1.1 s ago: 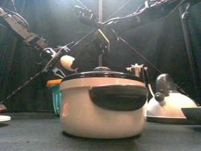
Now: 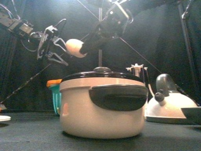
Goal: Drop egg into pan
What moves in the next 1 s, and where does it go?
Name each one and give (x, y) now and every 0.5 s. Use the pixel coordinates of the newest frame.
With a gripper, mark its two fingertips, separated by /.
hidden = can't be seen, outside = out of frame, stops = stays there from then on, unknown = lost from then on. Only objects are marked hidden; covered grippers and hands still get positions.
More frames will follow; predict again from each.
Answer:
white egg: (76, 48) (155, 30) hidden
robot's right gripper: (86, 47)/(85, 52) outside/(175, 36) outside

